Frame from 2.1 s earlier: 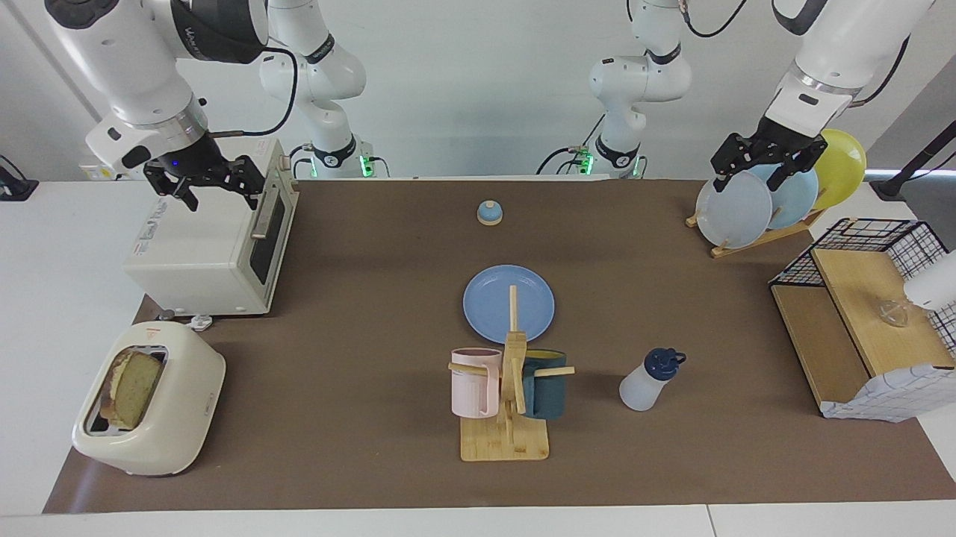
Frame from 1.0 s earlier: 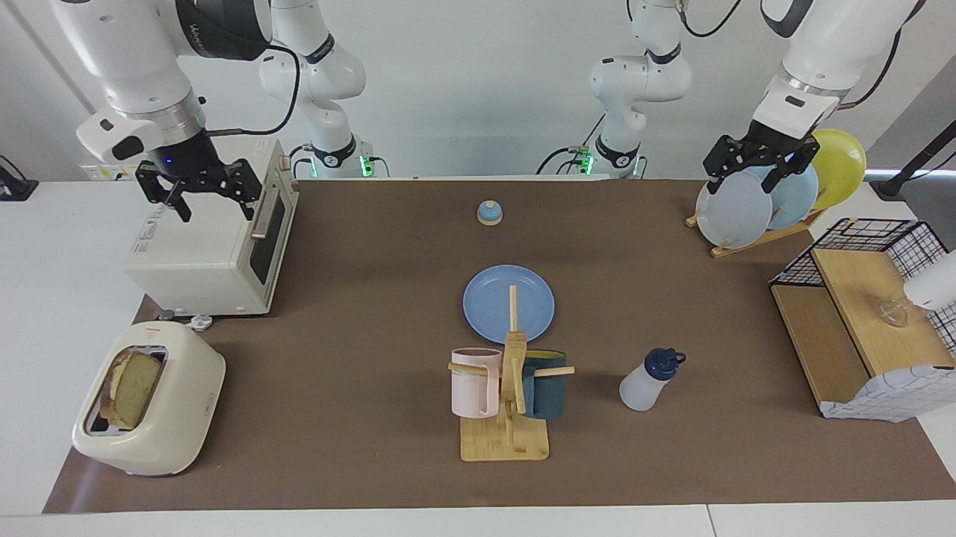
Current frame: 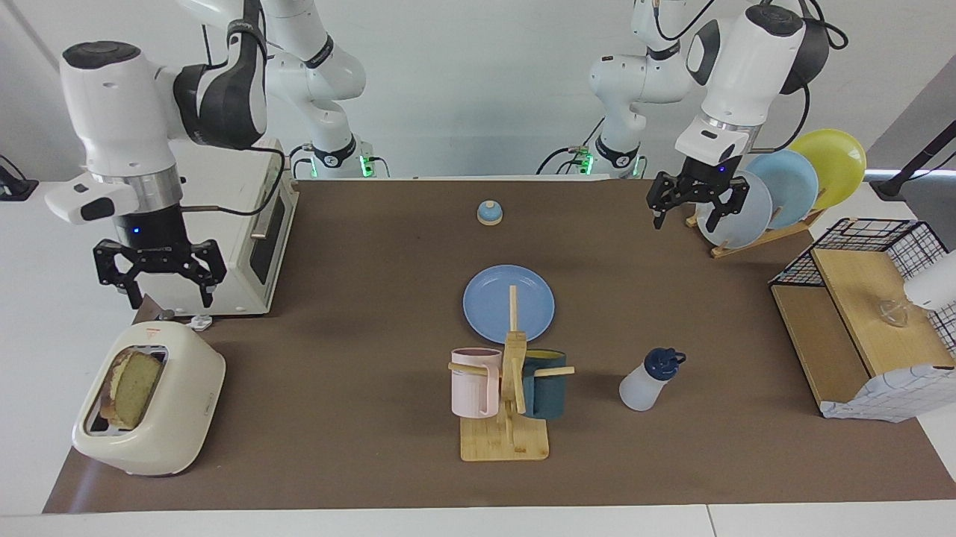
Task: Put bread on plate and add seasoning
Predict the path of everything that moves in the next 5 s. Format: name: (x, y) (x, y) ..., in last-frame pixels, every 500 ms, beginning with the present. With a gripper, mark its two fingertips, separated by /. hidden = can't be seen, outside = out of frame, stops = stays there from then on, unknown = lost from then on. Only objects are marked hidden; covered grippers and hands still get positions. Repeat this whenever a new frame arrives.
slice of bread: (130, 391) (130, 391) (130, 391) (130, 391) (130, 391) (129, 391) (128, 392) (135, 379) (194, 346) (298, 307) (403, 271)
robot's left gripper: (661, 227)/(710, 229) (631, 258)/(675, 259) (623, 293)/(666, 295) (618, 317)/(659, 319) (616, 333)/(656, 335) (621, 343)/(662, 343) (621, 356)/(662, 354) (618, 369)/(659, 365) (622, 373)/(663, 369) (627, 381)/(670, 377) (630, 387)/(673, 383)
robot's right gripper: (140, 307)/(206, 305) (118, 337)/(181, 338) (97, 338)/(156, 341) (103, 356)/(153, 357) (101, 359)/(145, 360) (106, 362)/(142, 362) (116, 363)/(122, 363) (107, 353)/(113, 352) (165, 312)/(171, 311) (295, 272)/(300, 271) (398, 239)/(403, 239)

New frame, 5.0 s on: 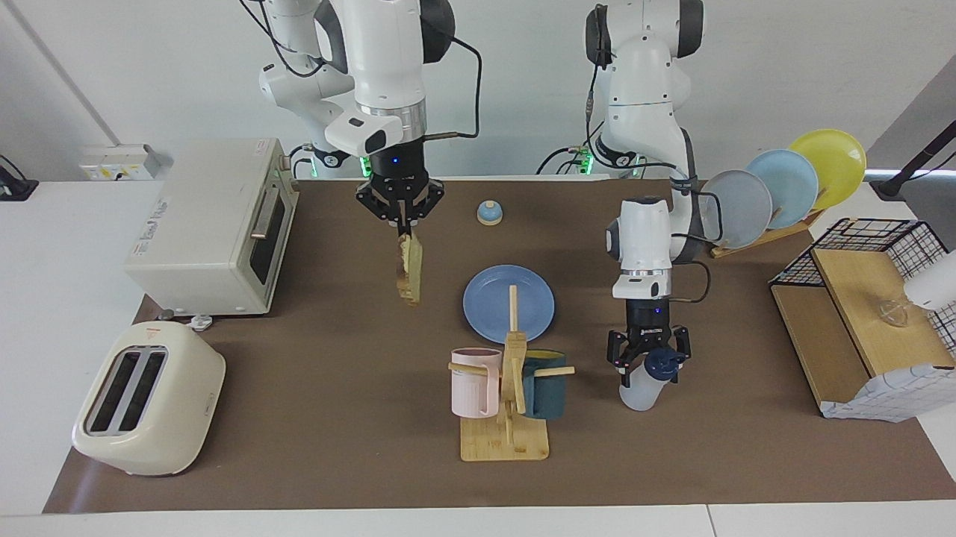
slice of bread: (409, 268) (486, 266) (519, 273) (520, 286) (508, 291) (491, 297) (486, 298) stops
seasoning bottle with blue cap: (648, 380) (650, 382) (650, 382) (652, 382) (654, 382) (660, 382) (673, 374) (690, 364) (694, 345) (687, 298) (669, 238)
robot's left gripper: (630, 388)/(673, 383) (638, 395)/(682, 390) (636, 397)/(679, 392) (638, 400)/(670, 397) (645, 402)/(665, 400) (650, 402)/(670, 400) (664, 391)/(685, 388) (670, 383)/(693, 382) (681, 361)/(706, 363) (672, 313)/(697, 320) (656, 242)/(676, 256)
robot's right gripper: (404, 239)/(408, 238) (482, 237)/(486, 237) (516, 247)/(520, 247) (515, 259)/(518, 259) (495, 268)/(498, 268) (470, 279)/(473, 279) (462, 281)/(465, 281) (464, 281)/(467, 280) (452, 279)/(483, 276) (450, 262)/(494, 261) (449, 242)/(494, 240)

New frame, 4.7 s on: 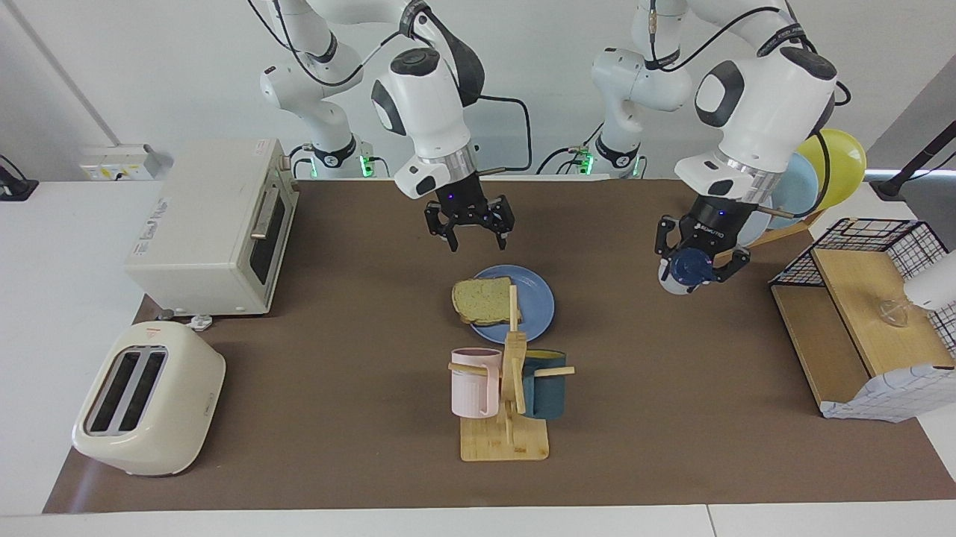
seasoning bottle with blue cap: (684, 270) (655, 213) (620, 189) (603, 185) stops
robot's left gripper: (668, 279)/(691, 290) (640, 215)/(656, 231) (612, 190)/(621, 208) (599, 189)/(605, 207) stops
robot's right gripper: (458, 250)/(502, 249) (455, 222)/(499, 218) (473, 183)/(517, 173) (510, 154)/(548, 142) (536, 144)/(565, 132) (554, 150)/(576, 140) (551, 158)/(571, 150) (553, 158)/(571, 151) (559, 155)/(577, 147) (559, 156)/(575, 149) (564, 154)/(571, 152)

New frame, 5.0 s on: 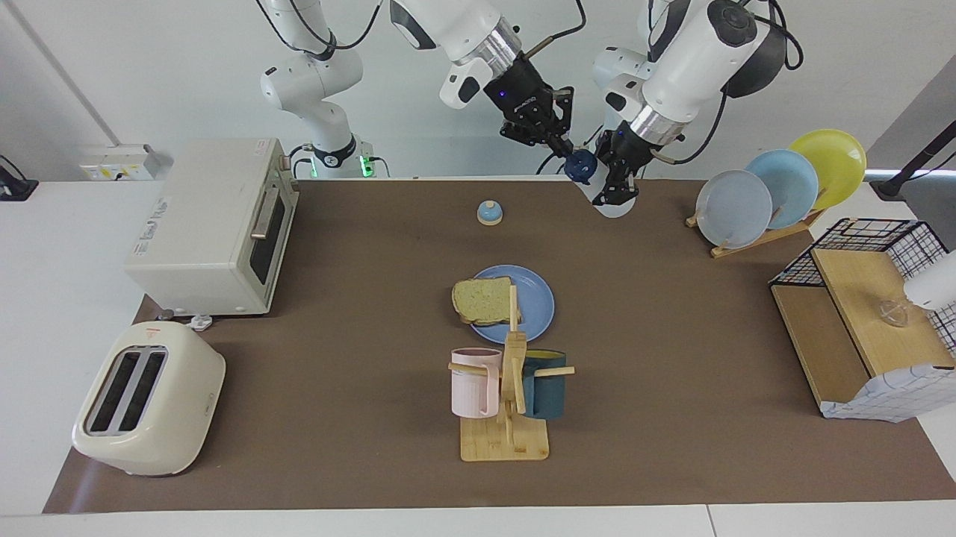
robot's right gripper: (564, 154)/(571, 152) (566, 155)/(572, 153) (563, 161)/(569, 160) (551, 175)/(557, 172) (548, 178)/(554, 175) (550, 175)/(556, 174) (560, 169)/(565, 168) (564, 171)/(567, 171) (556, 179)/(564, 177) (482, 200)/(526, 190) (368, 227)/(417, 220)

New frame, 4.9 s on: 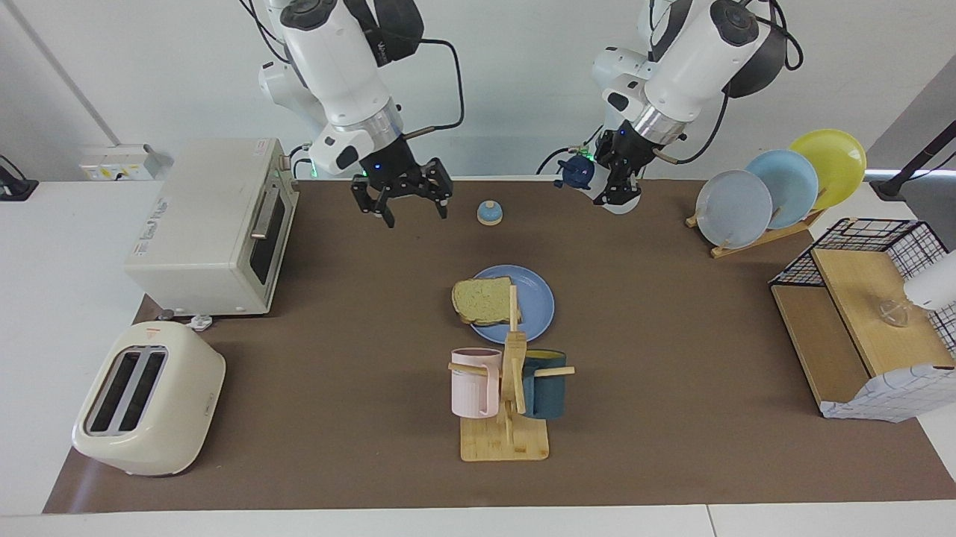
seasoning bottle with blue cap: (597, 182) (597, 190) (596, 197) (588, 208) (580, 219) (574, 226) (572, 233) (565, 244) stops
robot's left gripper: (594, 187)/(600, 204) (601, 192)/(608, 208) (593, 202)/(600, 217) (593, 211)/(599, 225) (585, 224)/(589, 238) (583, 231)/(586, 245) (582, 239)/(585, 252) (575, 250)/(577, 263) (581, 245)/(580, 258) (576, 239)/(574, 251) (580, 246)/(577, 259)
robot's right gripper: (396, 225)/(445, 216) (286, 207)/(338, 209) (248, 204)/(302, 205) (233, 204)/(287, 205) (229, 205)/(283, 206) (227, 206)/(281, 207) (222, 206)/(276, 207) (205, 207)/(259, 207) stops

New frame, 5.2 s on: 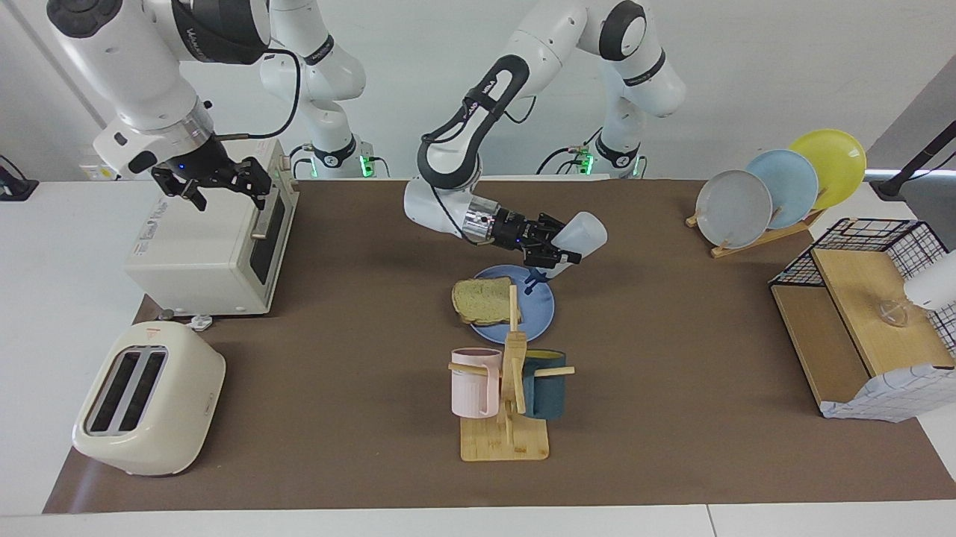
seasoning bottle with blue cap: (568, 246) (536, 229) (533, 227) (585, 268) (543, 247) (539, 242) (563, 258) (587, 265) (627, 253) (667, 262) (674, 281)
robot's left gripper: (584, 248)/(582, 261) (553, 234)/(549, 245) (545, 228)/(540, 239) (599, 270)/(598, 283) (558, 252)/(554, 263) (536, 233)/(531, 244) (585, 268)/(585, 281) (596, 269)/(601, 279) (632, 257)/(645, 266) (669, 264)/(689, 272) (670, 288)/(693, 295)

